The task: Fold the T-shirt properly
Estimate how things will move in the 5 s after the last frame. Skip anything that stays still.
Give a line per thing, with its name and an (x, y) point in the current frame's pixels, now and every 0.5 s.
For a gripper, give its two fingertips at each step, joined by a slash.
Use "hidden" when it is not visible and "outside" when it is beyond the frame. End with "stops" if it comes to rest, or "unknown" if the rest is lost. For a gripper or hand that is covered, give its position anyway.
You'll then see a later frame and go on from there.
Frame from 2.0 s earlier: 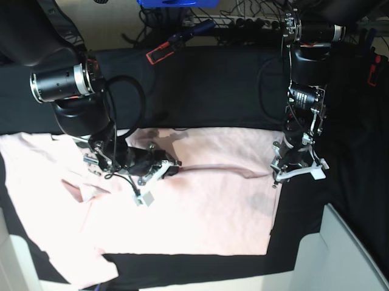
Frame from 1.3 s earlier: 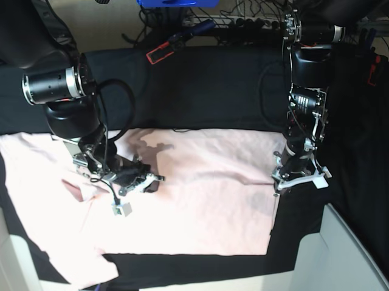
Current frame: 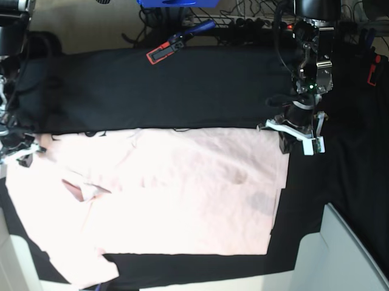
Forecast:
pale pink T-shirt: (140, 195) (140, 195) (140, 195) (141, 193) (141, 191) (142, 189) (143, 188) (144, 186) stops
robot's left gripper: (278, 147)/(278, 147) (267, 167)/(266, 167) (260, 150)/(259, 150) (268, 137)/(268, 137) (272, 126)/(272, 126) (276, 121)/(275, 121) (291, 112)/(291, 112) (294, 103)/(294, 103) (310, 88)/(310, 88) (298, 143)/(298, 143) (287, 119)/(287, 119)
robot's right gripper: (31, 164)/(31, 164) (26, 159)/(26, 159) (29, 154)/(29, 154) (27, 141)/(27, 141) (23, 129)/(23, 129) (22, 125)/(22, 125) (22, 121)/(22, 121) (19, 99)/(19, 99) (9, 126)/(9, 126) (19, 147)/(18, 147) (27, 133)/(27, 133)

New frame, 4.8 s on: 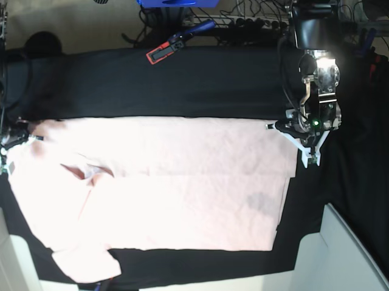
pale pink T-shirt: (145, 185) (144, 184) (143, 183) (142, 182) (142, 182) (142, 182) (142, 181) (143, 178) stops
robot's left gripper: (291, 122)/(291, 122) (287, 116)/(287, 116) (290, 97)/(289, 97) (291, 80)/(290, 80) (292, 124)/(292, 124) (267, 123)/(267, 123) (274, 115)/(273, 115) (290, 88)/(290, 88) (294, 79)/(293, 79) (287, 112)/(287, 112) (285, 117)/(285, 117)
robot's right gripper: (28, 138)/(27, 138) (27, 129)/(27, 129) (26, 122)/(26, 122) (17, 102)/(17, 102) (19, 127)/(18, 127) (26, 136)/(25, 136) (30, 127)/(30, 127) (26, 108)/(25, 108) (25, 112)/(25, 112) (27, 129)/(27, 129) (37, 124)/(37, 124)

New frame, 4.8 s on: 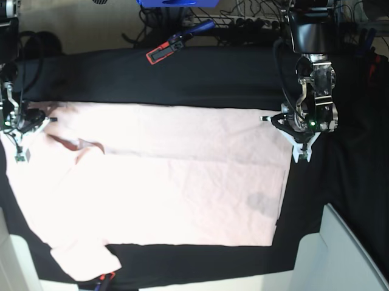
robot's left gripper: (285, 114)/(285, 114) (285, 117)/(285, 117) (287, 99)/(287, 99) (287, 95)/(287, 95) (288, 88)/(288, 88) (301, 105)/(301, 105) (281, 124)/(281, 124) (272, 124)/(272, 124) (295, 117)/(295, 117) (297, 84)/(284, 86) (295, 84)/(282, 86)
robot's right gripper: (37, 125)/(37, 125) (37, 123)/(37, 123) (37, 119)/(37, 119) (37, 115)/(37, 115) (38, 114)/(37, 114) (31, 132)/(31, 132) (31, 134)/(31, 134) (36, 127)/(36, 127) (2, 138)/(2, 138) (21, 104)/(15, 101) (28, 96)/(22, 93)

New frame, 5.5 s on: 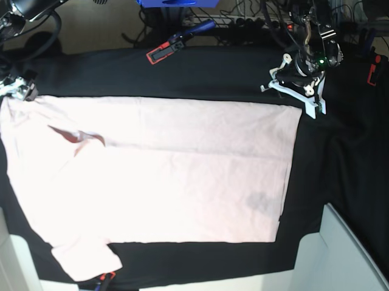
robot's left gripper: (286, 84)/(274, 88) (305, 139)/(291, 141) (293, 179)/(280, 178) (292, 148)/(278, 146) (302, 120)/(288, 122) (306, 90)/(294, 95) (311, 90)/(299, 94) (313, 86)/(301, 90) (293, 82)/(282, 88) (313, 104)/(303, 112) (302, 110)/(293, 118)
robot's right gripper: (33, 97)/(10, 86) (33, 148)/(6, 150) (47, 195)/(21, 196) (35, 165)/(13, 159) (10, 150)/outside (17, 124)/(2, 105) (30, 110)/(17, 90) (30, 119)/(18, 100) (30, 114)/(22, 101) stops

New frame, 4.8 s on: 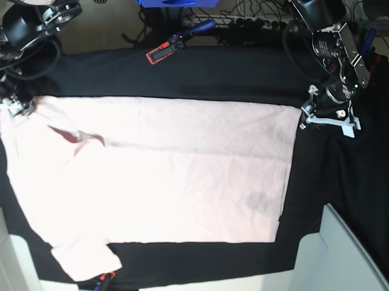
robot's left gripper: (309, 112)/(300, 120) (292, 121)/(282, 127) (289, 107)/(278, 113) (287, 103)/(281, 106) (280, 96)/(276, 98) (297, 83)/(293, 86) (299, 84)/(295, 87) (305, 87)/(286, 100) (285, 102)/(268, 115) (287, 99)/(276, 108) (284, 98)/(280, 101)
robot's right gripper: (31, 112)/(23, 99) (31, 112)/(23, 99) (31, 112)/(23, 99) (31, 112)/(23, 99) (30, 111)/(24, 101) (30, 103)/(29, 102) (30, 98)/(30, 97) stops

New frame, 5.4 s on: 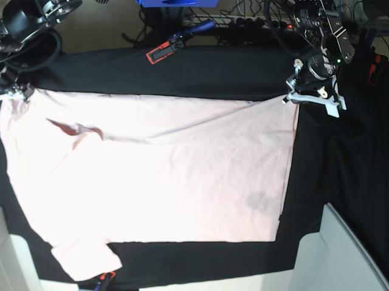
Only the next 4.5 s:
robot's left gripper: (290, 93)/(286, 96) (301, 81)/(297, 85) (293, 80)/(277, 91) (293, 93)/(276, 106) (288, 97)/(271, 109) (279, 100)/(276, 103) (288, 92)/(284, 95) (295, 83)/(291, 87) (298, 75)/(294, 78) (293, 76)/(280, 86)
robot's right gripper: (30, 94)/(30, 94) (27, 91)/(27, 90) (28, 91)/(27, 90) (28, 91)/(27, 90) (28, 91)/(27, 90) (28, 91)/(27, 90) (27, 91)/(27, 90) (27, 86)/(27, 86) (23, 84)/(22, 83) (23, 84)/(23, 83)

